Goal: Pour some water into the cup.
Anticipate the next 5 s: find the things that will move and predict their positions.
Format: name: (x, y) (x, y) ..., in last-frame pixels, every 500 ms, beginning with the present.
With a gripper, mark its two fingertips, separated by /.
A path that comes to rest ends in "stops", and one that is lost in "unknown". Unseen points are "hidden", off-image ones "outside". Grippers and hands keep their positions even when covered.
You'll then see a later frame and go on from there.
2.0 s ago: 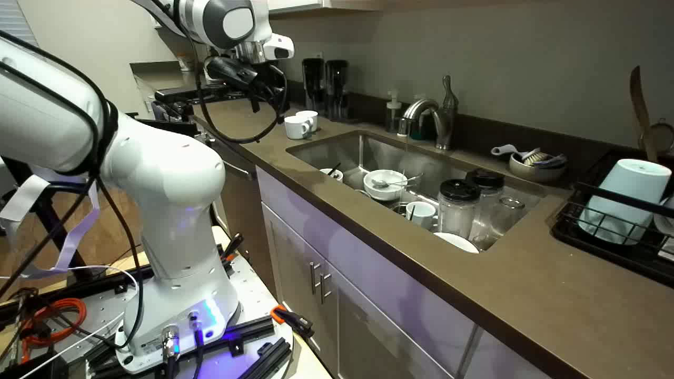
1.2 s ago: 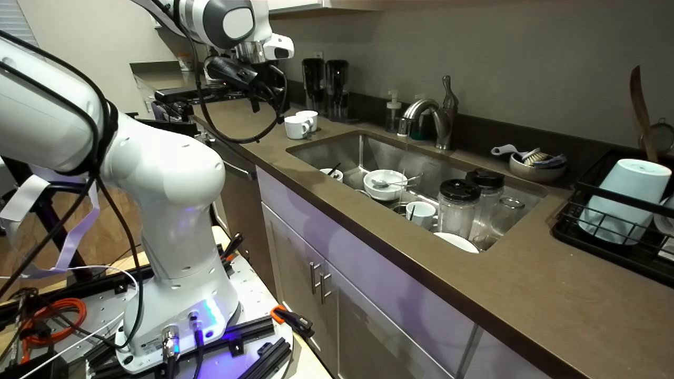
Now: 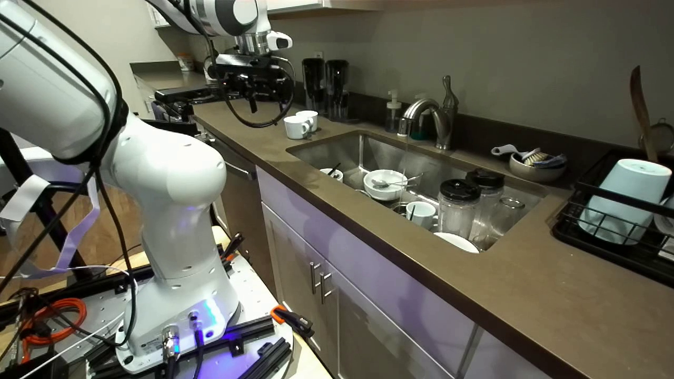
gripper: (283, 115)/(257, 112) (295, 114)/(268, 114) (297, 116)/(270, 116) (298, 123)/(272, 126) (312, 120)/(290, 126) (315, 117)/(295, 121) (304, 125)/(284, 128) (307, 126)/(288, 130) (307, 122)/(287, 125) (307, 114)/(288, 119) (313, 116)/(295, 121)

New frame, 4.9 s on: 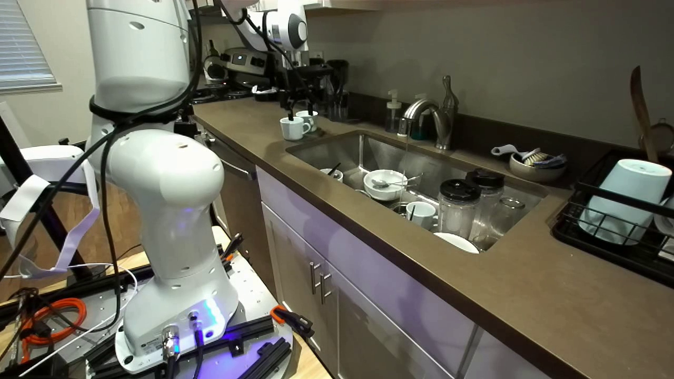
gripper: (311, 115)/(293, 120) (315, 121)/(297, 126) (311, 124)/(295, 129) (310, 129)/(296, 134) stops

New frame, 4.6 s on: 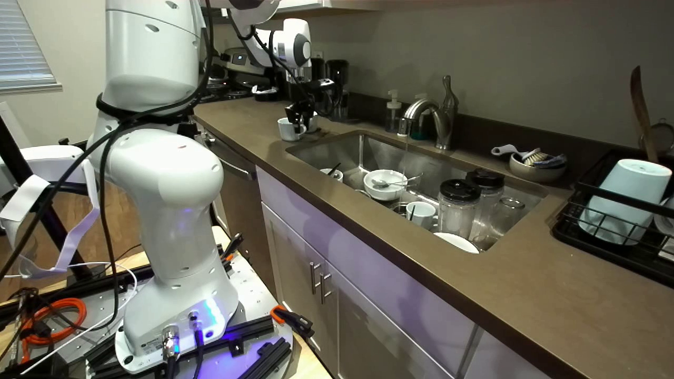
white mug: (291, 128) (291, 128) (291, 128) (291, 128) (290, 128) (287, 128) (288, 124) (296, 121) (304, 119) stops

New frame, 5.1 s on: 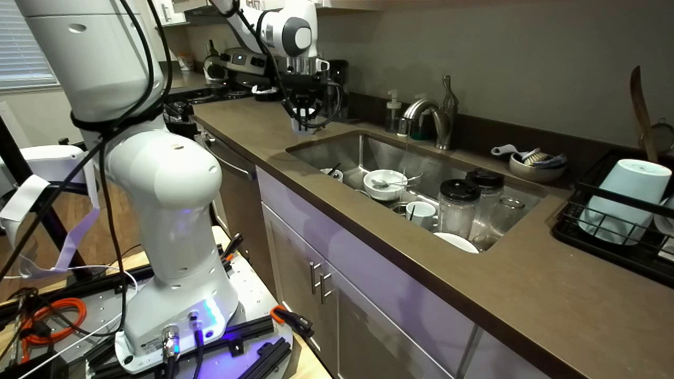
white mug: (303, 123) (310, 121) (317, 118) (329, 127) (341, 137) (353, 142) (364, 143) (375, 144) (386, 145) (396, 148) (400, 150)
gripper: (307, 130)/(302, 130) (295, 134)/(291, 134) (310, 126)/(306, 125) (325, 131)/(321, 130) (334, 145)/(330, 144) (340, 152)/(337, 151) (351, 152)/(347, 151) (363, 149)/(359, 148) (379, 152)/(375, 151) (388, 154)/(384, 153) (393, 157)/(389, 155)

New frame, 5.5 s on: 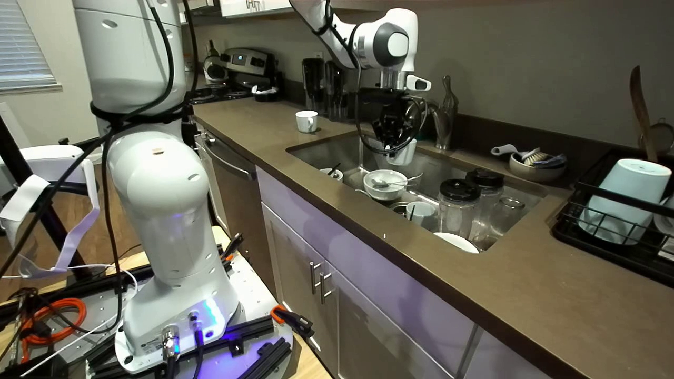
gripper: (392, 157)/(388, 156) (392, 157)/(388, 156) (392, 157)/(388, 156) (392, 157)/(388, 156) (392, 157)/(388, 156) (392, 157)/(388, 157) (392, 157)/(388, 157) (392, 158)/(388, 157) (390, 162)/(386, 161) (390, 165)/(386, 164) (382, 169)/(378, 168)

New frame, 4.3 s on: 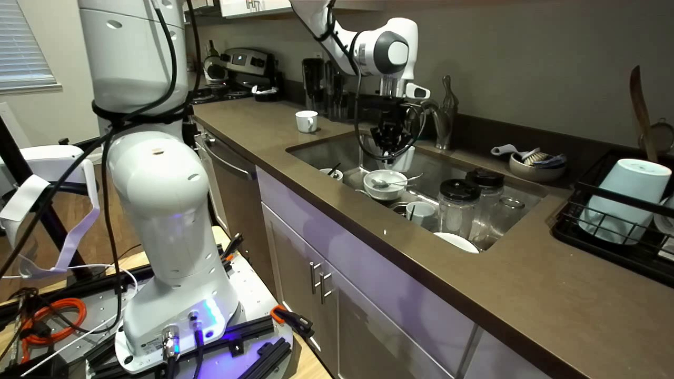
white mug: (398, 157) (397, 158) (397, 160) (399, 161) (415, 163) (431, 173) (448, 182) (463, 185) (478, 187) (490, 190) (491, 191)
gripper: (390, 164)/(386, 163) (386, 168)/(382, 167) (378, 168)/(375, 167) (385, 165)/(382, 164) (397, 168)/(393, 166) (418, 176)/(414, 174) (424, 190)/(421, 187) (431, 201)/(428, 198) (445, 200)/(442, 196) (459, 198)/(457, 194) (459, 199)/(457, 195)

